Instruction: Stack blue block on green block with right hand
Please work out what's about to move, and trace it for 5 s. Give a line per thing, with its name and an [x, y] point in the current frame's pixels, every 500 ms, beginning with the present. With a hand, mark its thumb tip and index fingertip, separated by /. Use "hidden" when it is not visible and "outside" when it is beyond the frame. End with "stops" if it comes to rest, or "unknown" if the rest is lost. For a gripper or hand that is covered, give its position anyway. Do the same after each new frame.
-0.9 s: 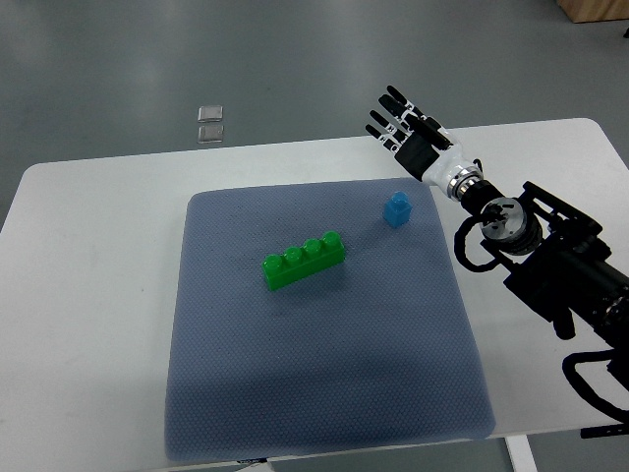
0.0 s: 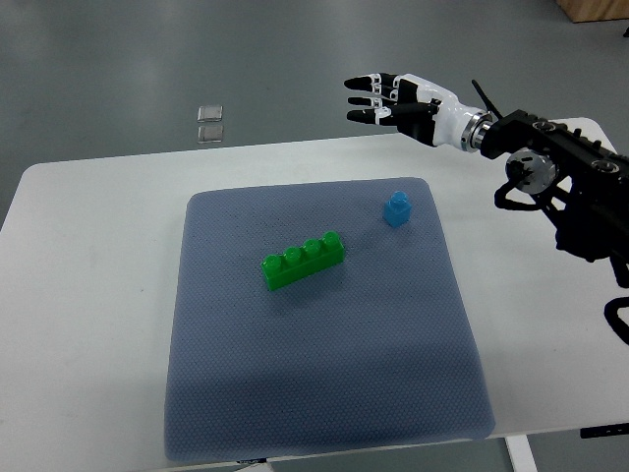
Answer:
blue block: [397, 209] [397, 209] [397, 209] [397, 209] [397, 209] [397, 209] [397, 210] [395, 211] [390, 202] [353, 198] [313, 204]
right robot hand: [381, 121]/[346, 84] [426, 185]/[387, 159] [422, 197]/[387, 171] [398, 210]/[371, 184] [401, 215]/[376, 192] [400, 218]/[380, 202] [399, 219]/[381, 207] [395, 219]/[379, 208] [389, 211]/[373, 201] [354, 206]/[335, 197] [314, 213]/[293, 204]

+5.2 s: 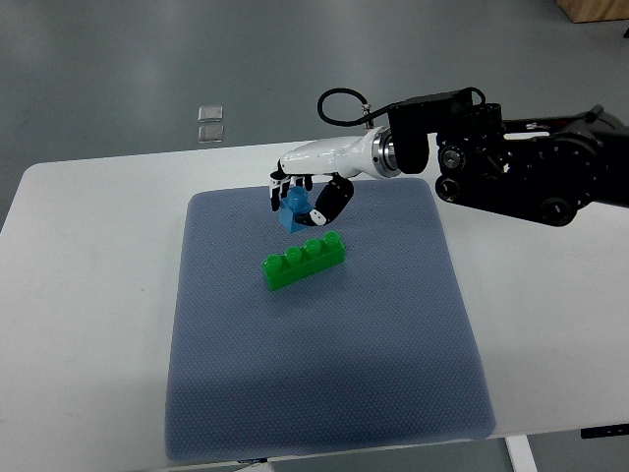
blue block: [295, 209] [299, 220] [304, 230] [307, 236] [310, 239] [313, 241] stops
right robot hand: [297, 218]/[275, 209] [300, 229]/[280, 219] [304, 239]/[285, 228] [307, 245]/[289, 234] [310, 248]/[292, 237] [313, 251]/[294, 240] [313, 253]/[294, 242] [313, 255]/[295, 245] [313, 258]/[294, 247] stops

